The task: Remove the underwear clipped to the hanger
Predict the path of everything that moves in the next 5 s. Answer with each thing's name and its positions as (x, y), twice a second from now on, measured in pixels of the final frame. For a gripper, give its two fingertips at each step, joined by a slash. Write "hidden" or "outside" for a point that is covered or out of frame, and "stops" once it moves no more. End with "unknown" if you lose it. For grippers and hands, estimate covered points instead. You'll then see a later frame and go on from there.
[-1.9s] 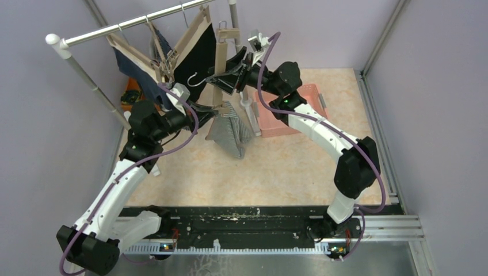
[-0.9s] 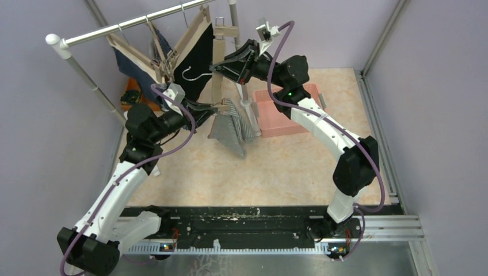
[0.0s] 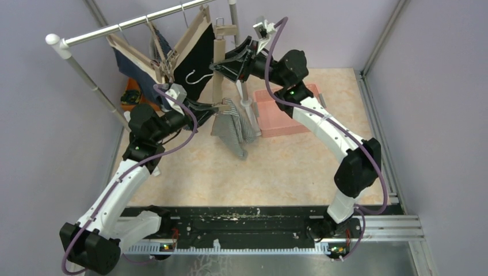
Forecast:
grey striped underwear: (233, 128) (232, 148) stops
wooden clip hanger: (217, 70) (214, 69) (213, 66) (213, 66) (213, 69) (215, 67) (210, 58) (160, 70) (144, 101) (141, 114) (139, 103)
wooden clip hanger: (136, 55) (136, 55) (136, 55) (136, 55) (136, 55) (136, 55) (136, 55) (132, 56) (123, 64) (111, 70) (119, 63)
navy underwear: (141, 76) (141, 76) (141, 76) (141, 76) (141, 76) (141, 76) (139, 75) (136, 77) (131, 89) (123, 95) (131, 85)
dark striped underwear: (169, 72) (169, 72) (169, 72) (172, 78) (172, 78) (172, 78) (172, 78) (171, 81) (160, 84) (151, 84) (161, 98)
black underwear: (195, 61) (195, 61) (195, 61) (195, 61) (195, 61) (195, 61) (195, 61) (195, 62) (193, 66) (185, 77) (191, 70)
robot's left gripper: (217, 108)/(217, 108) (217, 107)/(217, 107) (210, 97)/(218, 107) (214, 90)/(222, 100) (216, 86)/(222, 94) (223, 89)/(223, 89) (215, 85)/(215, 85) (170, 101)/(171, 101) (163, 133)/(164, 133) (156, 141)/(156, 141) (159, 134)/(159, 134)
robot's right gripper: (210, 65)/(212, 60) (207, 62)/(208, 61) (207, 60)/(208, 59) (207, 60)/(207, 59) (207, 63)/(207, 62) (208, 63)/(208, 61) (206, 74)/(212, 61) (232, 90)/(247, 76) (226, 88)/(240, 69) (231, 128)/(240, 110) (232, 146)/(240, 131)

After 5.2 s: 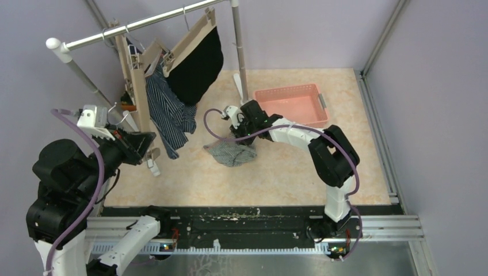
grey striped underwear: (232, 149) (245, 116) (268, 75) (291, 90) (287, 103) (283, 114) stops
wooden clip hanger: (138, 98) (99, 104) (90, 103) (77, 104) (68, 102) (59, 103) (48, 114) (67, 128) (107, 122) (135, 98) (144, 87)
wooden clip hanger: (124, 59) (108, 67) (103, 69) (100, 78) (99, 76) (98, 74) (99, 73) (98, 74) (106, 73) (134, 63) (158, 55)
navy underwear: (136, 80) (124, 103) (119, 101) (114, 120) (110, 119) (107, 117) (110, 113) (111, 115) (121, 110) (149, 92) (166, 82)
dark striped underwear: (166, 105) (144, 111) (132, 68) (142, 97) (141, 95) (140, 92) (140, 86) (139, 86) (142, 83) (152, 73) (163, 71)
black underwear: (195, 66) (194, 67) (192, 63) (194, 69) (193, 64) (192, 62) (191, 67) (193, 65) (192, 66) (197, 58) (204, 57)
robot's left gripper: (154, 132)/(154, 132) (120, 132)/(121, 132) (112, 132)/(113, 132) (101, 133)/(102, 133) (92, 130)/(93, 130) (90, 127)/(91, 127) (81, 137)/(82, 136) (94, 148)/(95, 148) (128, 145)/(129, 144) (156, 118)/(157, 118) (155, 111)/(156, 111)
robot's right gripper: (237, 142)/(238, 142) (240, 99)/(241, 99) (274, 56)/(274, 56) (295, 65)/(295, 65) (289, 84)/(294, 82) (251, 66)/(269, 57) (244, 55)/(263, 42) (240, 58)/(259, 44) (245, 60)/(264, 45) (244, 63)/(262, 48) (248, 67)/(267, 53)

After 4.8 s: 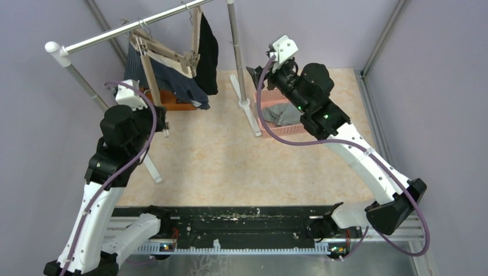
wooden clip hanger: (150, 86) (133, 90) (122, 84) (120, 64) (117, 48) (113, 41) (111, 48) (118, 60) (117, 62) (117, 60) (109, 44)
wooden clip hanger: (160, 53) (153, 58) (148, 61) (146, 60) (148, 59) (146, 61) (145, 58) stops
navy underwear: (168, 79) (164, 87) (162, 93) (162, 96) (166, 95) (163, 96) (162, 93) (157, 95) (153, 97) stops
black underwear: (206, 55) (199, 60) (195, 63) (196, 63) (198, 61) (193, 67) (200, 64) (194, 66) stops
robot's left gripper: (163, 108)/(163, 108) (145, 119)/(146, 119) (143, 97)/(144, 97) (139, 84)/(140, 83) (131, 73)/(131, 73) (125, 63)/(125, 62) (124, 74)/(125, 74) (131, 82)/(131, 82) (132, 88)/(132, 88) (132, 84)/(132, 84) (123, 73)/(123, 73)
robot's right gripper: (248, 66)/(266, 52) (248, 67)/(266, 53) (248, 68)/(266, 54) (258, 70)/(278, 58) (258, 73)/(278, 60) (258, 77)/(277, 64) (257, 77)/(276, 65) (254, 79)/(273, 67) (253, 81)/(271, 68) (256, 82)/(274, 71) (260, 86)/(279, 75)

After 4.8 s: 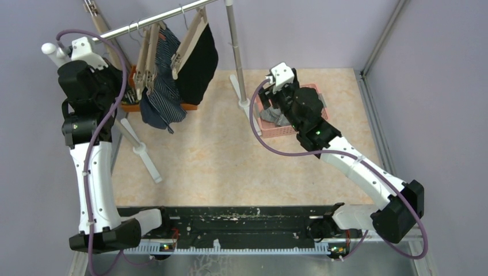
wooden clip hanger: (109, 46) (108, 40) (108, 36) (107, 37) (106, 40) (102, 40) (98, 45) (96, 60) (103, 71) (99, 76) (98, 77)
wooden clip hanger: (143, 61) (142, 61) (141, 60) (139, 59) (138, 59) (137, 58) (136, 58) (136, 60) (136, 62) (136, 69) (139, 69)
navy underwear: (153, 98) (153, 98) (152, 96) (149, 95) (145, 98) (144, 95) (144, 94) (145, 98) (144, 99) (147, 108) (152, 105)
dark striped underwear: (165, 78) (165, 78) (164, 76) (162, 75) (161, 78) (160, 75) (160, 75) (161, 78) (161, 78) (164, 87) (163, 84)
robot's left gripper: (124, 73)/(125, 73) (119, 67)/(119, 67) (118, 55)/(119, 54) (117, 58)/(117, 58) (119, 61)/(119, 61) (110, 56)/(111, 56) (111, 66)/(113, 65) (108, 70)/(117, 66) (96, 73)/(110, 68) (81, 91)/(104, 81) (83, 78)/(107, 68)
robot's right gripper: (260, 86)/(278, 75) (260, 86)/(279, 75) (258, 88)/(275, 77) (256, 85)/(273, 74) (254, 86)/(272, 74) (253, 87)/(270, 75) (253, 87)/(269, 75) (251, 89)/(267, 76) (249, 90)/(265, 78) (245, 93)/(261, 80) (241, 97)/(256, 83)

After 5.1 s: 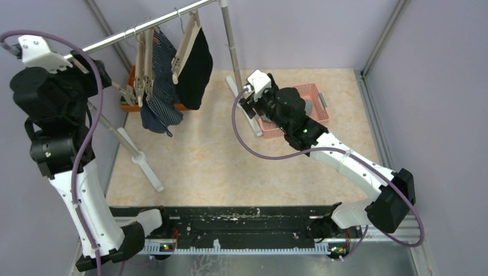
wooden clip hanger: (98, 76) (101, 75) (99, 76) (97, 77) (95, 78) (89, 72) (84, 74) (89, 76) (92, 73) (86, 72) (85, 77)
wooden clip hanger: (140, 69) (142, 70) (141, 69) (141, 67) (140, 66) (134, 57) (128, 50) (124, 51) (127, 62) (127, 60) (124, 62)
navy underwear: (153, 104) (156, 107) (154, 104) (152, 102) (150, 99) (147, 81) (142, 67) (140, 65) (144, 77) (141, 73) (139, 76)
dark striped underwear: (162, 82) (165, 85) (165, 82) (166, 79) (166, 76) (161, 85) (162, 85) (164, 89) (167, 97) (164, 98) (162, 96)
robot's left gripper: (74, 72)/(99, 62) (117, 60)/(117, 60) (132, 59)/(137, 58) (130, 63)/(136, 62) (135, 75)/(142, 73) (137, 78)/(138, 78) (131, 73)/(131, 73) (127, 78)/(127, 78) (133, 93)/(134, 93) (134, 97)/(134, 97) (129, 94)/(130, 94)
robot's right gripper: (241, 98)/(256, 84) (235, 100)/(249, 85) (228, 102)/(242, 86) (227, 102)/(240, 86) (226, 103)/(239, 88) (224, 105)/(237, 89) (223, 107)/(235, 91) (223, 108)/(235, 91) (220, 110)/(232, 93) stops

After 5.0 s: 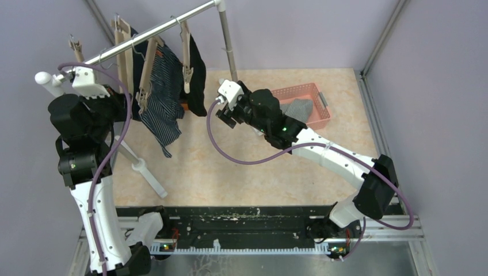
wooden clip hanger: (85, 78) (87, 90) (87, 94) (85, 92) (85, 101) (85, 98) (85, 97) (85, 96) (89, 99) stops
wooden clip hanger: (124, 63) (118, 59) (124, 75) (139, 106) (166, 139) (195, 159) (211, 166) (209, 162) (205, 153) (204, 151) (203, 150)
navy underwear: (139, 76) (134, 71) (142, 90) (158, 127) (183, 148) (211, 165) (225, 174) (225, 171) (222, 161) (223, 159) (204, 188)
dark striped underwear: (162, 96) (158, 94) (159, 94) (162, 96) (177, 102) (180, 104) (165, 90) (161, 91) (162, 91) (164, 97) (163, 96)
robot's left gripper: (129, 94)/(129, 94) (123, 87)/(123, 87) (128, 103)/(128, 103) (145, 126)/(145, 126) (171, 161)/(171, 161) (194, 178)/(194, 178) (199, 190)/(199, 190) (197, 187)/(197, 187) (194, 176)/(194, 176) stops
robot's right gripper: (219, 111)/(230, 93) (219, 110)/(231, 93) (219, 112)/(230, 95) (219, 112)/(230, 95) (216, 86)/(232, 68) (230, 74)/(246, 55) (242, 94)/(252, 75) (238, 118)/(236, 100) (227, 132)/(224, 115) (219, 130)/(217, 117) (217, 125)/(216, 121)

